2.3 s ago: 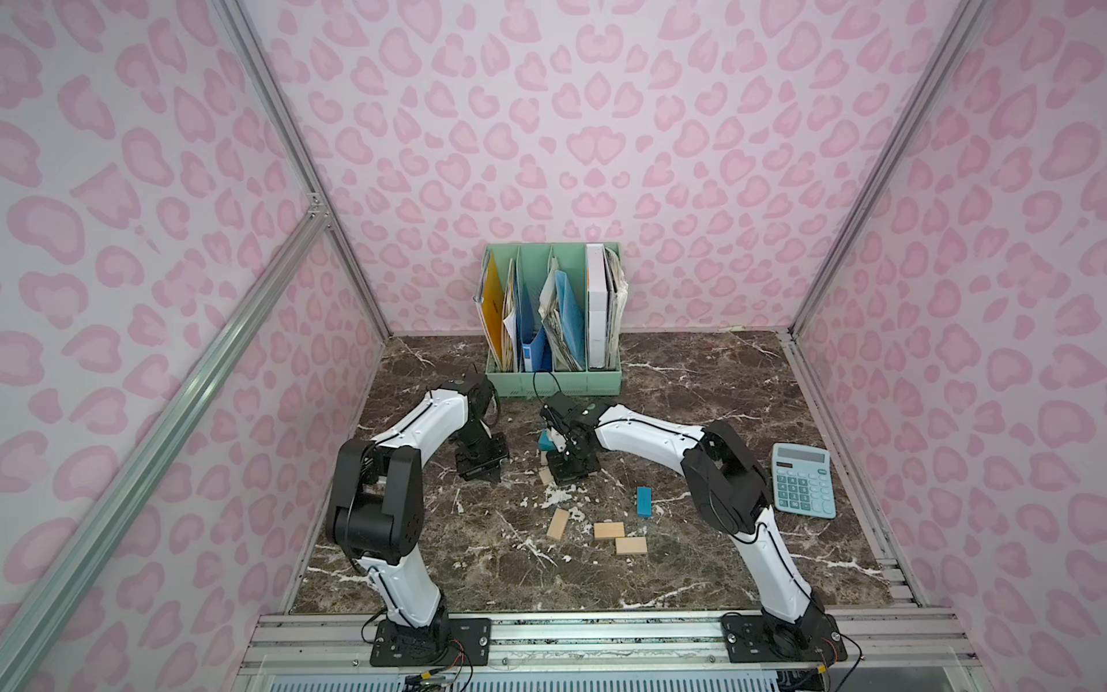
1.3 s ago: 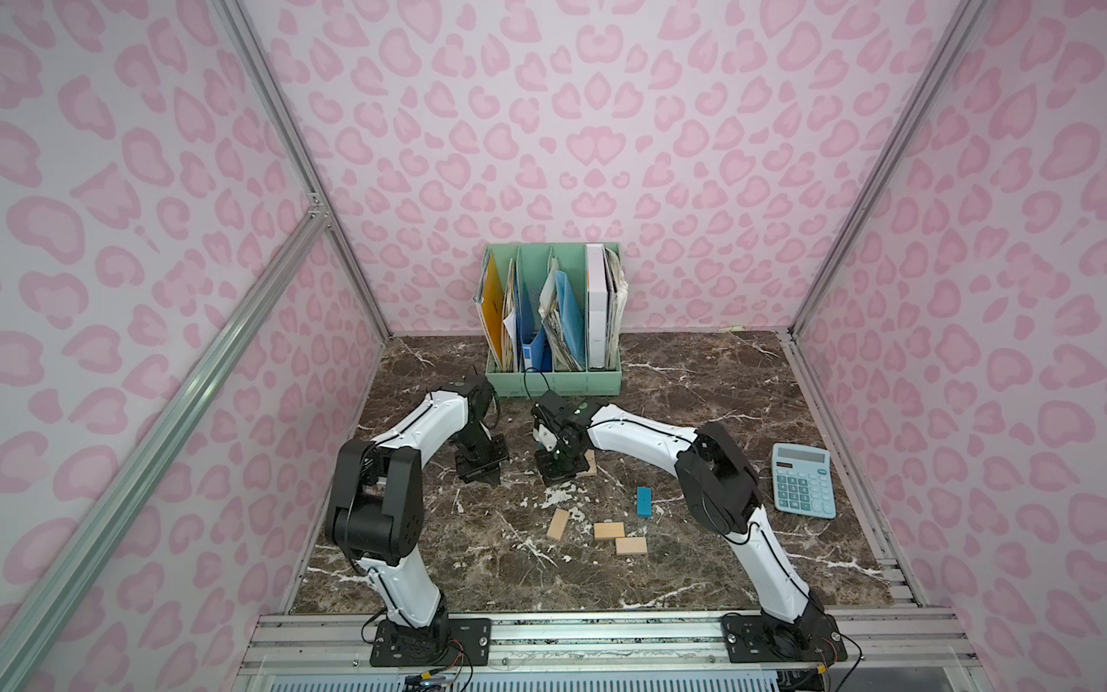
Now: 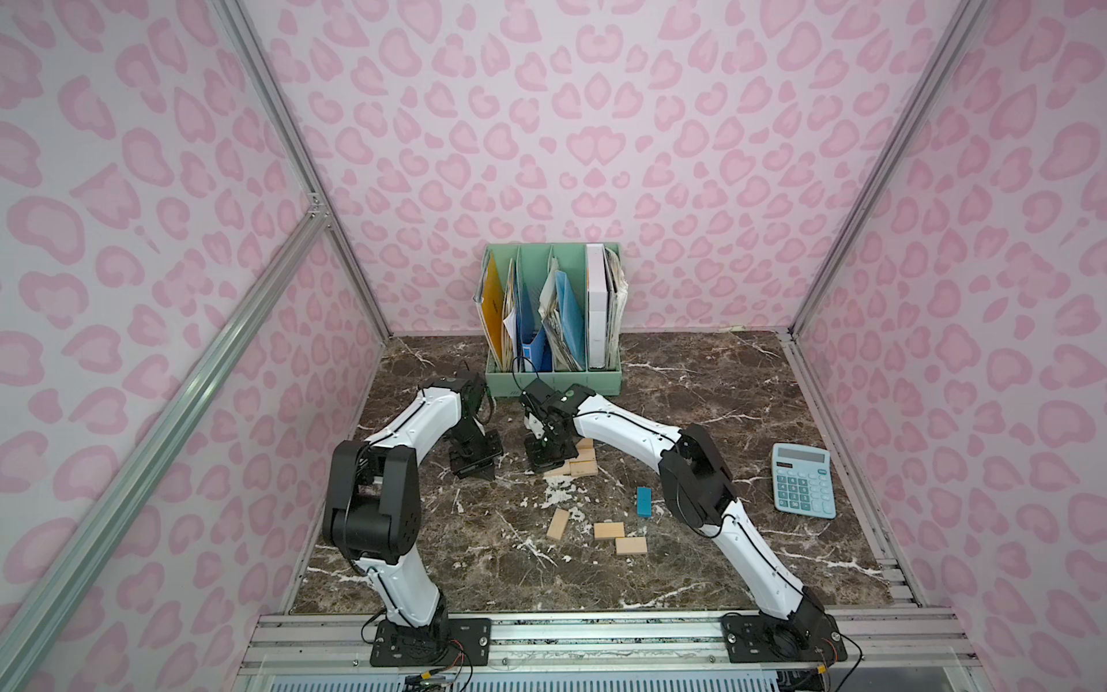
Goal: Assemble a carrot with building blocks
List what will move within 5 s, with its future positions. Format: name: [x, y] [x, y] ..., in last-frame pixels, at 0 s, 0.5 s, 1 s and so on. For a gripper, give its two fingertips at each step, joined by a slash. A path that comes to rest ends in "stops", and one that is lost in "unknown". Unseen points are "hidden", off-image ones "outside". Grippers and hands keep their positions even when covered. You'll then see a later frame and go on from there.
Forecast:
left gripper: [479, 477]/[491, 474] [481, 474]/[494, 471] [484, 471]/[496, 468] [484, 473]/[496, 470] [483, 475]/[495, 471] [489, 485]/[506, 481] [506, 507]/[532, 502] [524, 522]/[554, 519] [535, 521]/[564, 518] [544, 522]/[570, 522] [548, 522]/[565, 522]
right gripper: [547, 471]/[557, 467] [578, 465]/[588, 462] [610, 460]/[620, 458] [609, 463]/[619, 461] [603, 463]/[613, 461] [612, 469]/[628, 467] [634, 488]/[661, 486] [643, 510]/[670, 508] [637, 508]/[663, 506] [637, 507]/[658, 503] [637, 504]/[654, 501]

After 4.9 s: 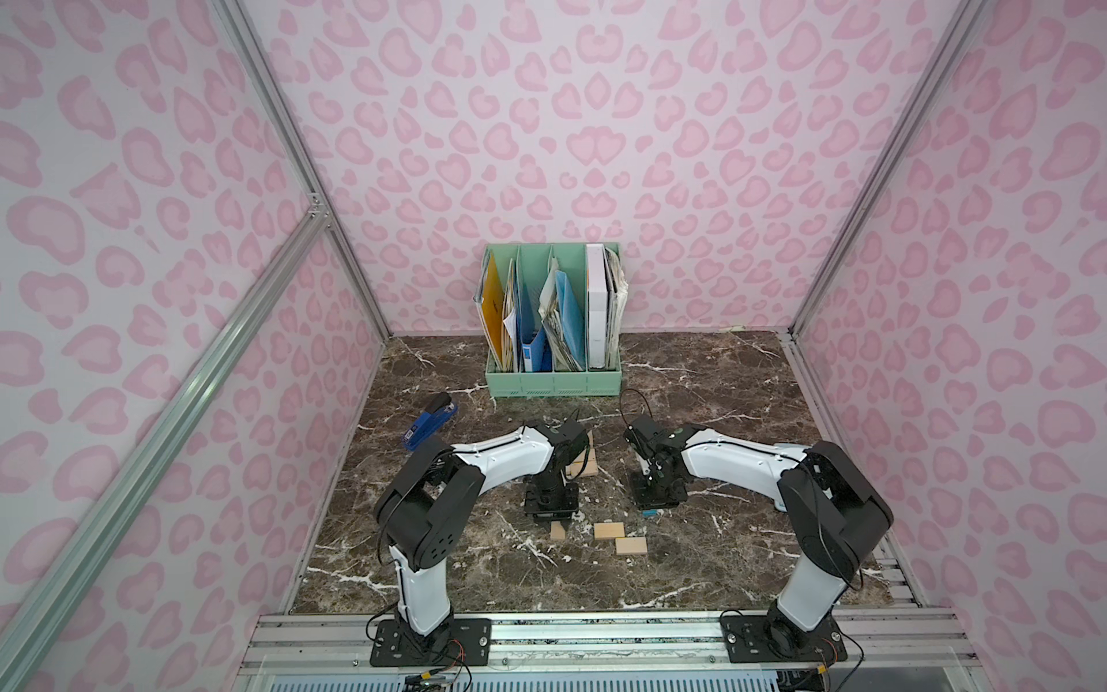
teal rectangular block: [647, 503] [638, 497] [622, 501] [612, 503] [612, 502] [611, 502] hidden [609, 500] stops
wooden rectangular block: [557, 524] [555, 522] [545, 510] [543, 505] [545, 505] [547, 503] hidden hidden [547, 502] stops
left gripper: [548, 522]/[566, 522] [547, 521]/[564, 521] [537, 507]/[554, 508] [534, 502]/[552, 504] [532, 505]/[552, 507] [524, 519]/[540, 517] [530, 526]/[543, 522] [530, 525]/[541, 520] [523, 522]/[534, 517] [520, 518]/[530, 513] [517, 514]/[526, 510]
right gripper: [638, 505]/[656, 502] [630, 500]/[647, 497] [613, 504]/[631, 499] [607, 507]/[625, 501] [617, 515]/[636, 507] [626, 524]/[640, 519] [622, 523]/[634, 520] [625, 520]/[637, 516] [628, 514]/[640, 511] [626, 506]/[638, 503] [625, 498]/[636, 496]

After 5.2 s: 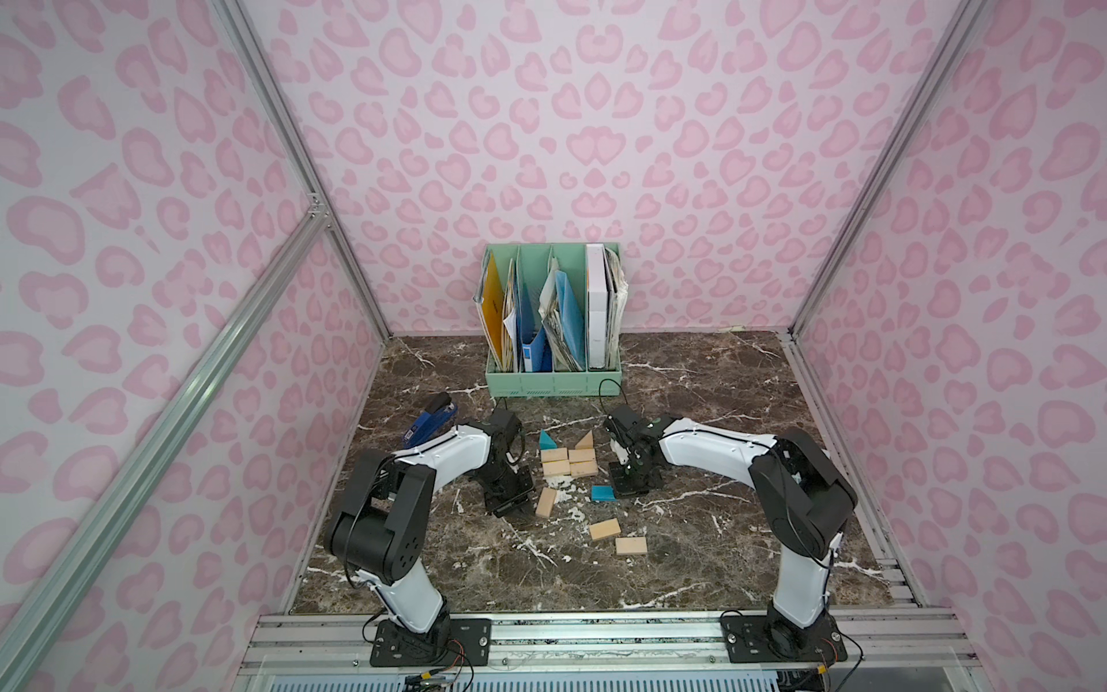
left gripper: [515, 512]/[524, 509] [518, 510]/[527, 507] [521, 509]/[530, 505] [524, 507]/[533, 503] [523, 505]/[531, 502] [520, 501]/[529, 498] [518, 502]/[526, 498] [518, 507]/[527, 503] [528, 498]/[537, 495] [527, 493]/[535, 490] [540, 503]/[548, 500]

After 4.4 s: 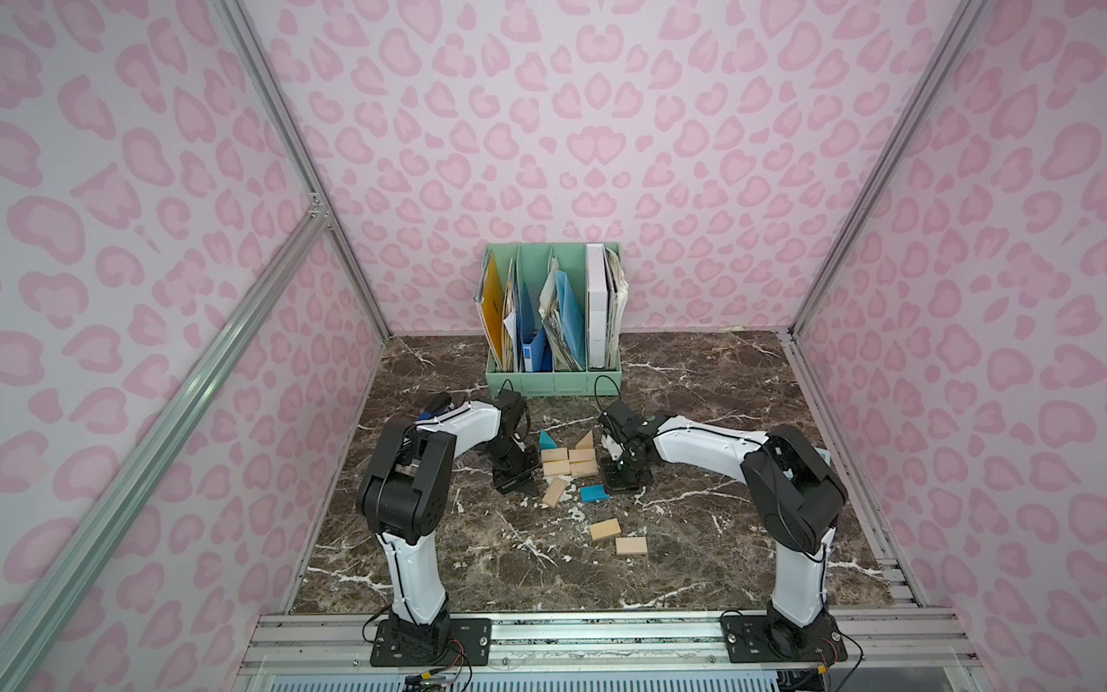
left gripper: [524, 491]/[533, 488] [537, 501]/[546, 498] [541, 499]/[550, 496] [536, 484]/[560, 476] [533, 486]/[555, 483] [541, 484]/[560, 481] [543, 497]/[560, 495] [541, 486]/[559, 493] [548, 484]/[560, 495] [547, 485]/[559, 495] [541, 499]/[553, 504]

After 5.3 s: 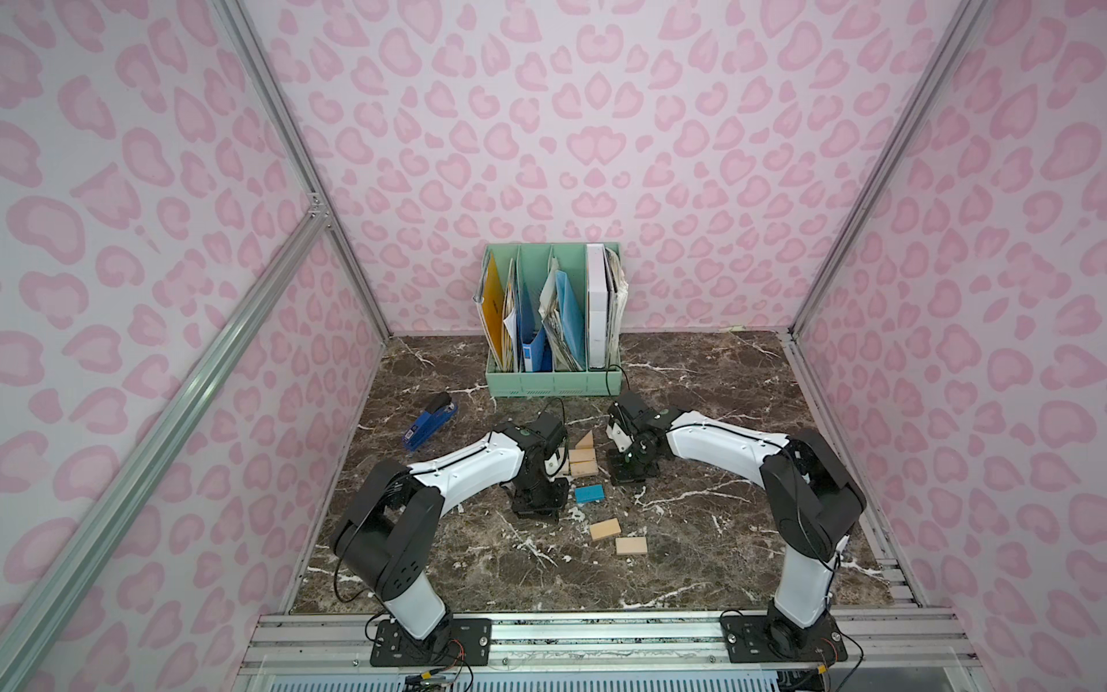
left gripper: [540, 516]/[552, 517] [533, 507]/[545, 505] [531, 503]/[541, 502] [524, 498]/[534, 497] [523, 500]/[533, 498] [524, 501]/[534, 500] [525, 502]/[536, 500] [529, 501]/[539, 499] [526, 496]/[537, 493] [522, 488]/[532, 484] [527, 486]/[537, 483]
right gripper: [623, 484]/[633, 483] [624, 488]/[635, 486] [624, 490]/[635, 488] [623, 491]/[633, 490] [615, 493]/[626, 491] [611, 494]/[622, 493] [609, 495]/[620, 493] [605, 500]/[615, 498] [601, 503]/[611, 501] stops

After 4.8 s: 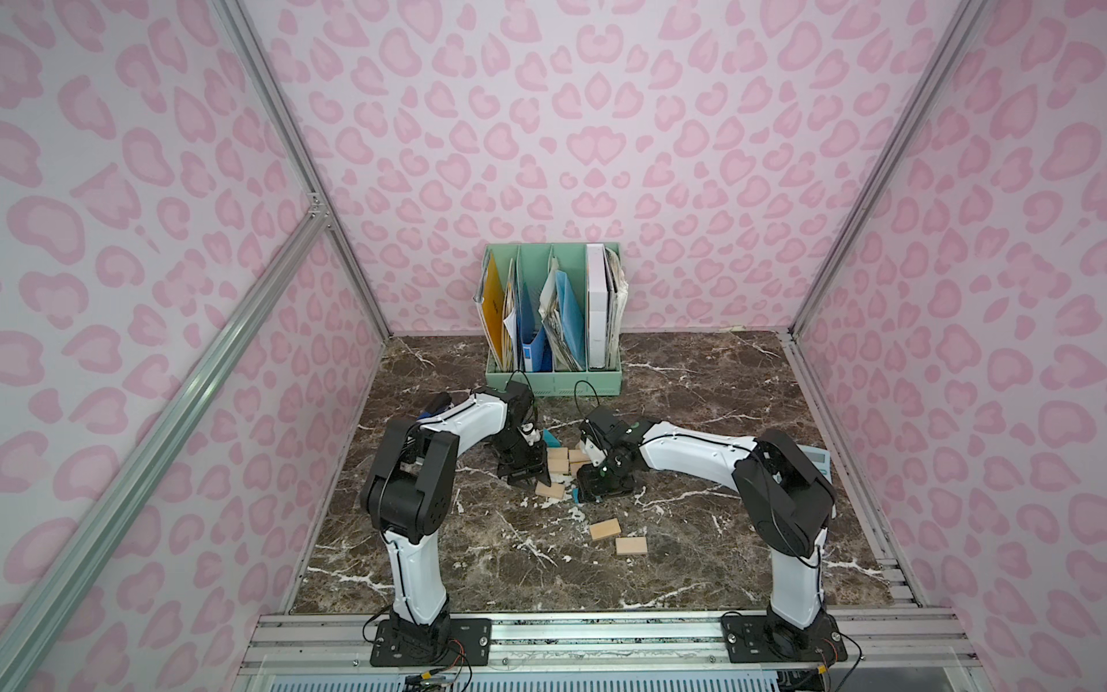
right gripper: [593, 498]/[604, 497] [596, 498]/[606, 497] [598, 498]/[609, 497] [591, 509]/[601, 505] [588, 501]/[599, 497] [596, 493]/[606, 490] [613, 483]/[623, 482] [607, 484]/[617, 483] [602, 484]/[612, 482] [601, 479]/[612, 477] [601, 474]/[611, 472]

